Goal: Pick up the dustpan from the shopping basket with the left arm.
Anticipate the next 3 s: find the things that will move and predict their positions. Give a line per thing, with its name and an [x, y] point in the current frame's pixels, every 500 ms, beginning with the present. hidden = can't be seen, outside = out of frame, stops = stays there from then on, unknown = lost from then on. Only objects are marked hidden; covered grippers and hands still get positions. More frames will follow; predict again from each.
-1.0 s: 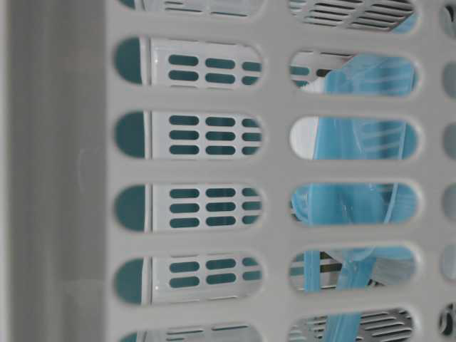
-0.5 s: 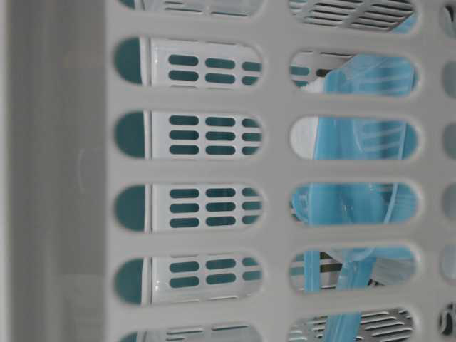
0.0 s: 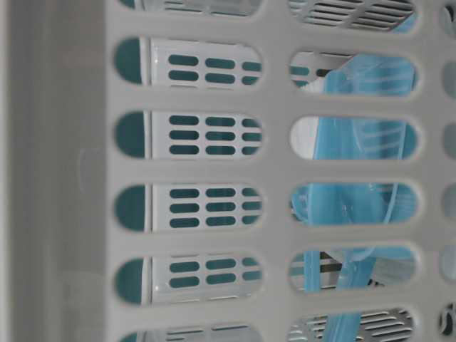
blue plastic dustpan: [365, 177] [365, 177] [305, 170] [202, 159] [99, 148] [87, 148] [100, 151]

